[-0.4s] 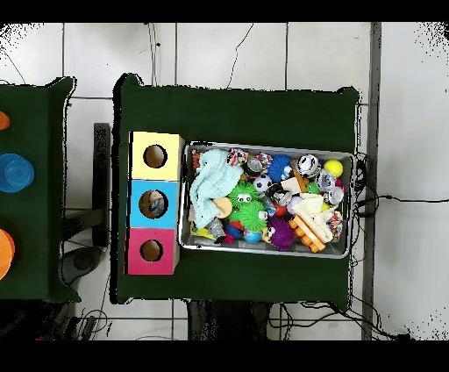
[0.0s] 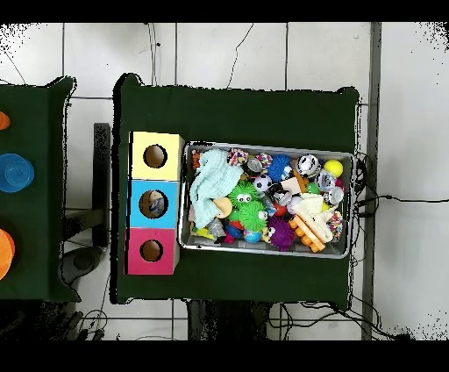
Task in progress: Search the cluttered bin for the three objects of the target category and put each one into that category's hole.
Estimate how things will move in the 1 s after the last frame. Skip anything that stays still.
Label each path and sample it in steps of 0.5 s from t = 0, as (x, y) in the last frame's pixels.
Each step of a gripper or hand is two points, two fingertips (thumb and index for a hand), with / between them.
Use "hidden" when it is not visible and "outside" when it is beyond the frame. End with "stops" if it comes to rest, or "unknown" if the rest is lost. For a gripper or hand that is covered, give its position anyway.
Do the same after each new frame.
black five-fingered robot hand: (100, 333)/(86, 331) (126, 323)/(107, 305) (170, 267)/(156, 249)
gripper: (89, 319)/(105, 332) (121, 298)/(136, 311) (160, 252)/(175, 263)

